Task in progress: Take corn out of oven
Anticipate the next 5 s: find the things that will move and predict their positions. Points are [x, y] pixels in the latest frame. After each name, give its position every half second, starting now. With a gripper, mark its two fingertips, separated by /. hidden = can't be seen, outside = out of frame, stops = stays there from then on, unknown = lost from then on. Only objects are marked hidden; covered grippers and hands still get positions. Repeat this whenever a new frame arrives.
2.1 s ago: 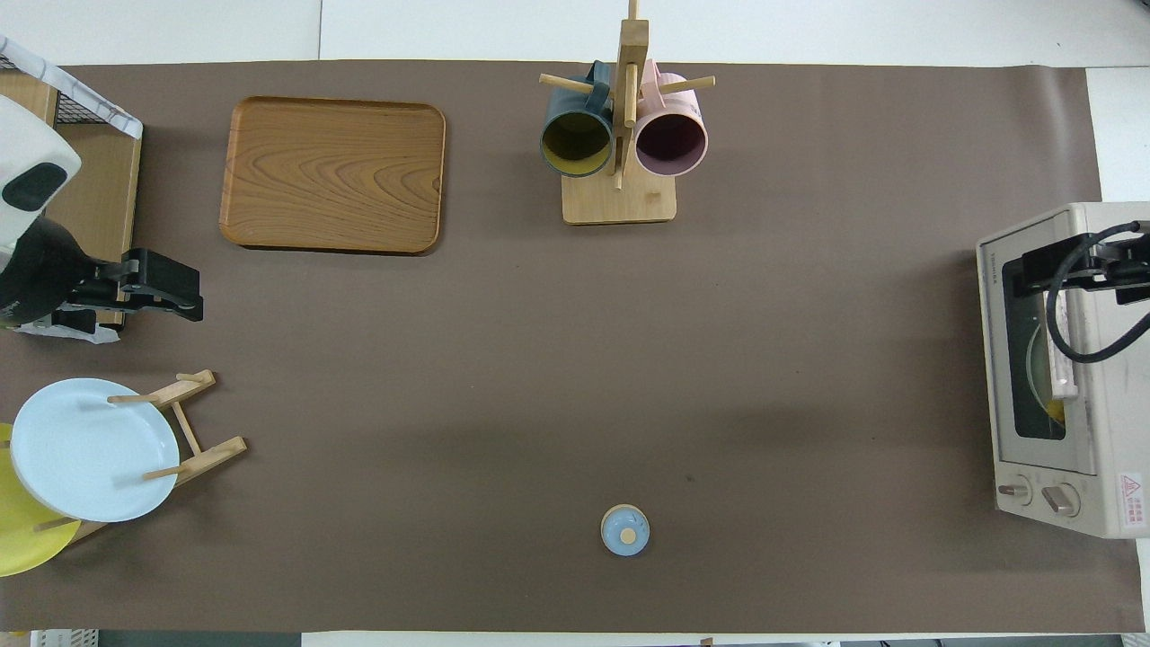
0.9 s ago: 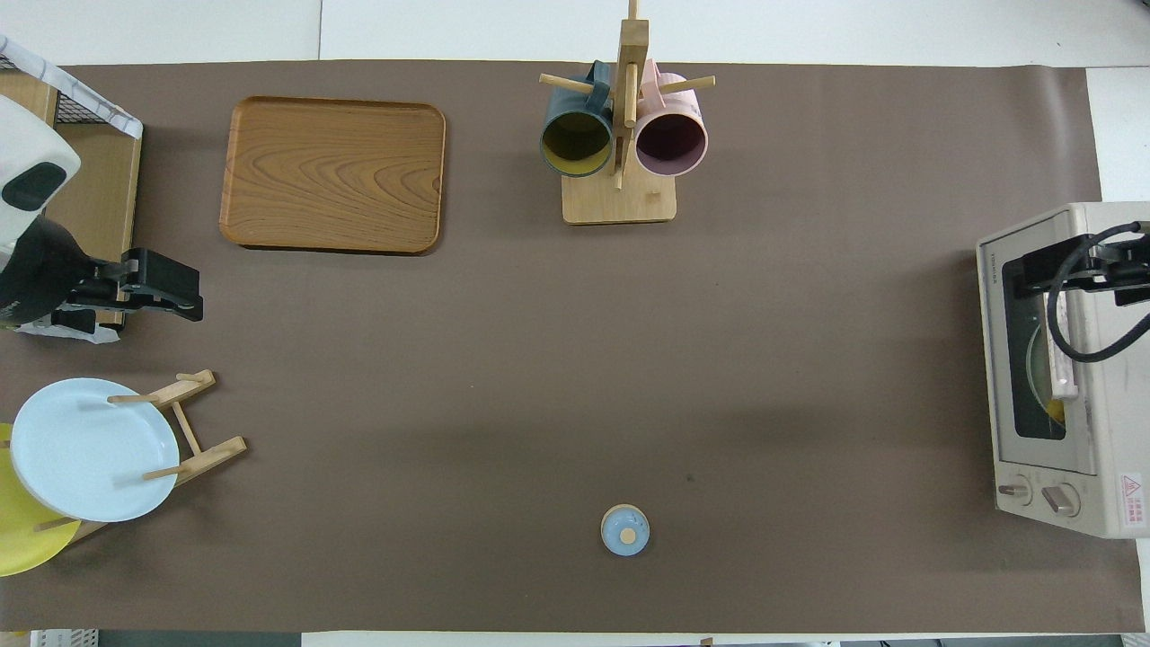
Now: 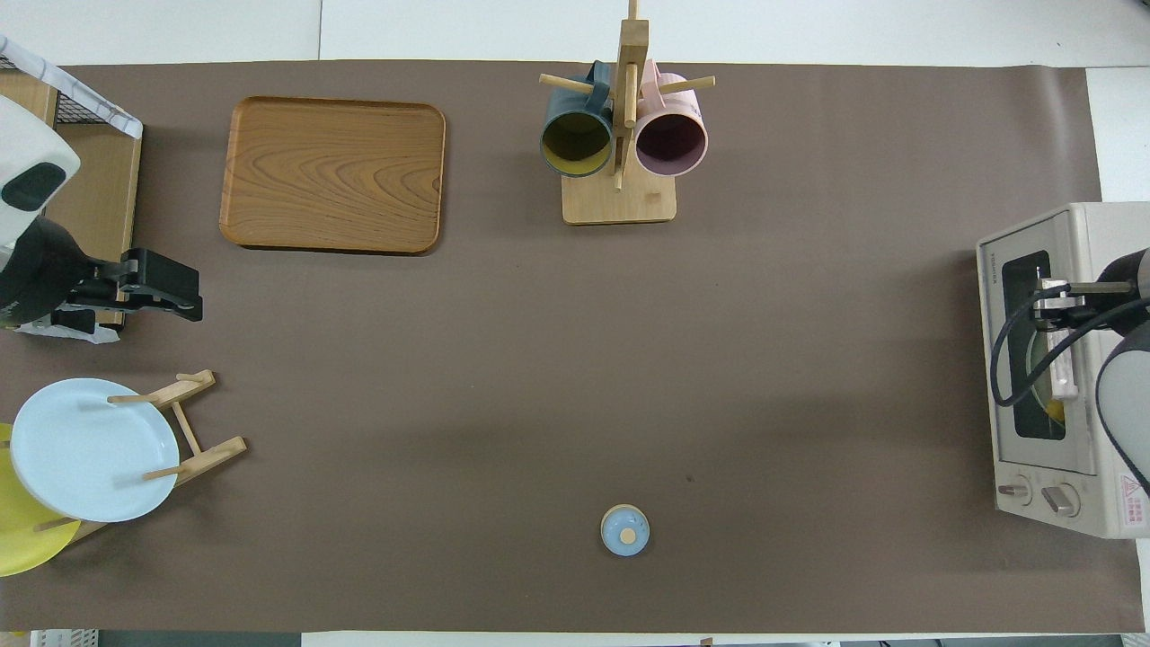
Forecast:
toaster oven door: [1037, 345] [1037, 345] [1037, 345] [1037, 345] [1037, 345] [1036, 345] [1016, 345] [979, 345] [948, 349] [938, 351] [933, 352]
pale green plate: [1082, 368] [1082, 368] [1082, 368] [1082, 368] [1082, 368] [1082, 368] hidden hidden hidden [1033, 374] [1028, 374]
robot's right gripper: [1047, 315]/[1046, 315] [1059, 332]/[1058, 332] [1054, 340]/[1053, 339] [1065, 341]/[1064, 341] [1060, 343]/[1059, 343] [1058, 342]/[1057, 342] [1012, 331]/[1011, 331] [931, 314]/[931, 314] [886, 297]/[886, 297] [867, 304]/[867, 304] [836, 314]/[835, 313]

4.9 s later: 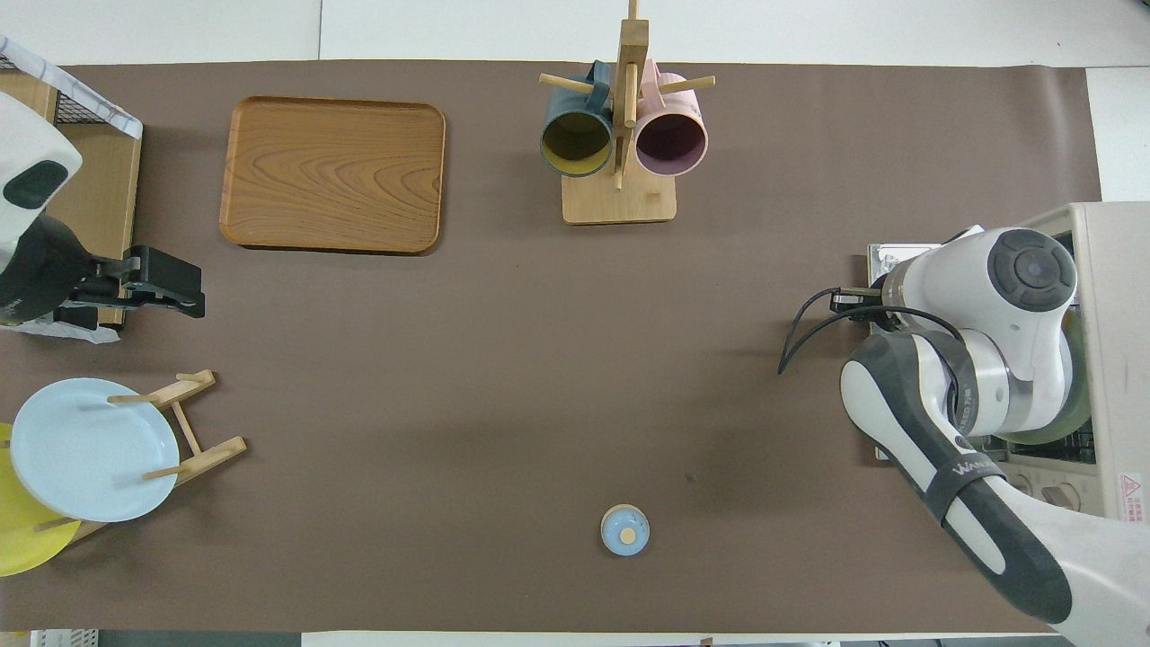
pale green plate: [1028, 374] [1027, 374] [1017, 374] [1015, 374] hidden [1015, 374] [892, 340] [816, 328] [627, 367] [609, 360] [607, 359]
yellow corn cob: hidden [1018, 377] [1008, 377] [1008, 377] hidden hidden hidden [818, 343] [639, 380] hidden [598, 354]
robot's left gripper: [187, 299]/[85, 313] [190, 295]/[87, 308] [192, 285]/[90, 298] [202, 278]/[101, 291] [206, 278]/[105, 291] [211, 278]/[112, 290] [217, 276]/[119, 289] [222, 280]/[125, 289] [235, 278]/[141, 284] [255, 281]/[163, 284] [294, 286]/[204, 284]
robot's right gripper: [844, 314]/[844, 314] [856, 304]/[841, 301] [960, 334]/[938, 326] [963, 358]/[943, 351] [961, 356]/[945, 351] [948, 350]/[945, 349] [832, 312]/[830, 311] [677, 305]/[675, 304] [563, 339]/[561, 338] [557, 329]/[547, 322] [684, 274]/[672, 269]

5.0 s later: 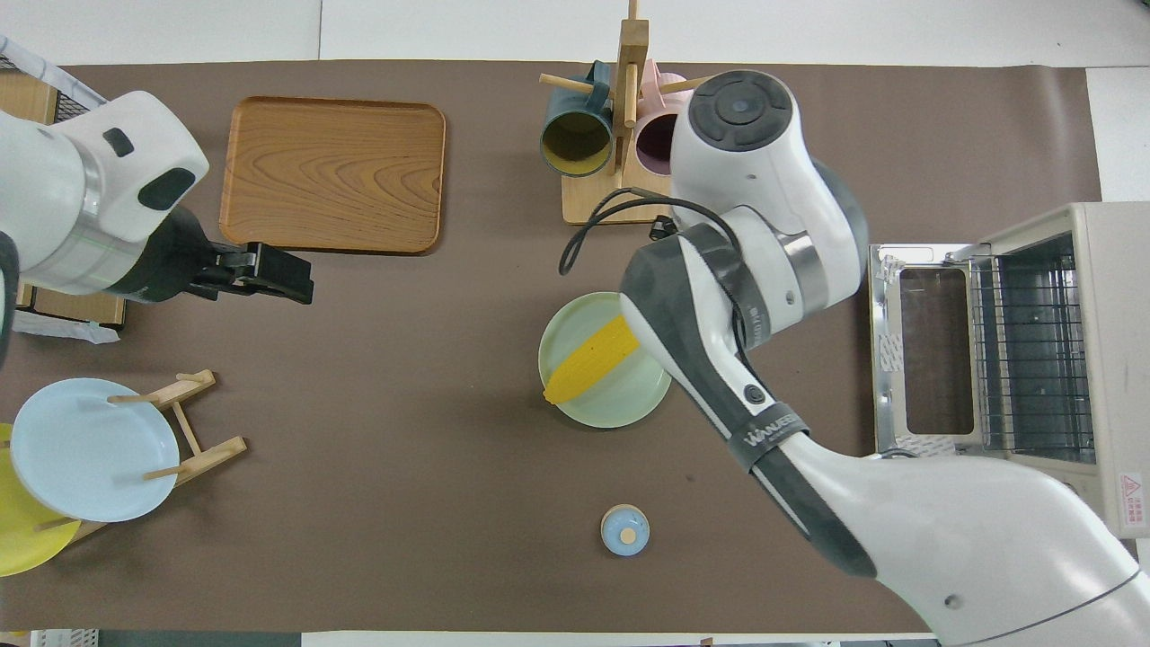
toaster oven door: [933, 352] [933, 352] [933, 352] [935, 351] [1013, 346] [1035, 345] stops
yellow corn cob: [598, 354] [598, 354] [598, 354] [603, 355] [604, 356] [604, 356] [601, 356] [595, 350] [510, 289] [396, 214] [343, 168]
robot's left gripper: [297, 286]/[208, 284] [501, 340]/[426, 319] [609, 382]/[544, 352] [623, 361]/[562, 334] [611, 357]/[553, 329] [614, 356]/[557, 327] [613, 361]/[557, 333] [604, 356]/[571, 342] [538, 293]/[500, 285] [384, 198]/[344, 201] [343, 159]/[306, 163]
robot's right gripper: [691, 274]/[680, 270] [822, 339]/[821, 339] [862, 363]/[862, 363] [874, 360]/[873, 360] [996, 352]/[995, 352] [1053, 350]/[1052, 350] [1047, 321]/[1015, 312] [1043, 324]/[951, 305] [1047, 303]/[955, 301] [1065, 272]/[971, 279] [1069, 257]/[975, 263]

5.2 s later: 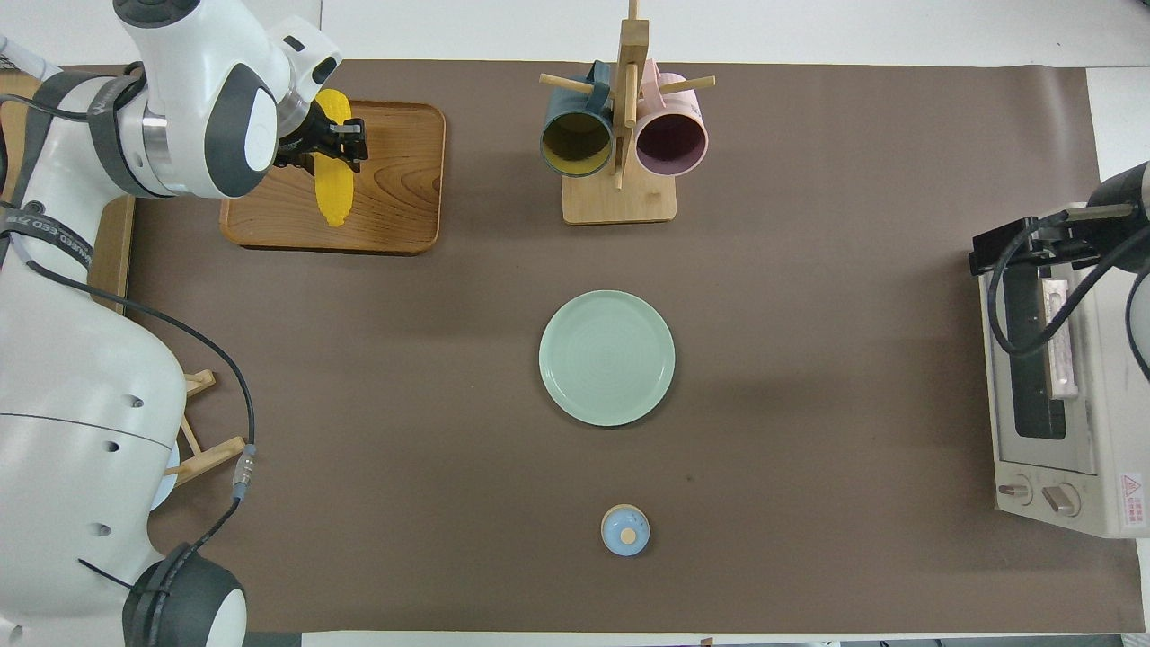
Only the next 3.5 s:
robot's left gripper: [348, 156]/[311, 160] [336, 135]/[300, 140] [342, 138]/[304, 143] [342, 137]/[278, 146] [260, 145]/[177, 157] [176, 216]/[74, 232] [178, 312]/[75, 326] [199, 302]/[97, 314]

